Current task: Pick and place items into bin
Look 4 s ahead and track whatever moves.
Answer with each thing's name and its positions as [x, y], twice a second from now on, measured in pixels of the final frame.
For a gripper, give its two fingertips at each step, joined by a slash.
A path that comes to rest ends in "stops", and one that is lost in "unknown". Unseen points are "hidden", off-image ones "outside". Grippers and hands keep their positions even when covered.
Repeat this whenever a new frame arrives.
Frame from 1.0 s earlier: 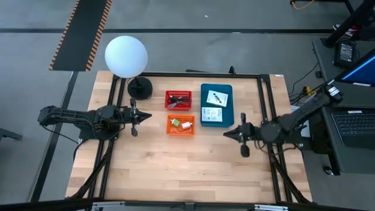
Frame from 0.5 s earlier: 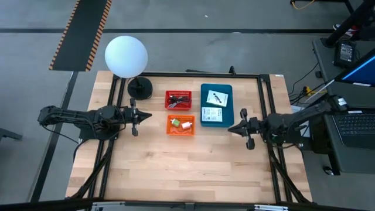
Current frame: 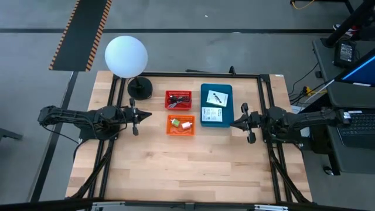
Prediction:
robot's right gripper: [230, 125]/[230, 125] [231, 123]/[231, 123] [230, 123]/[230, 123] [230, 123]/[230, 123] [238, 127]/[238, 127] stops

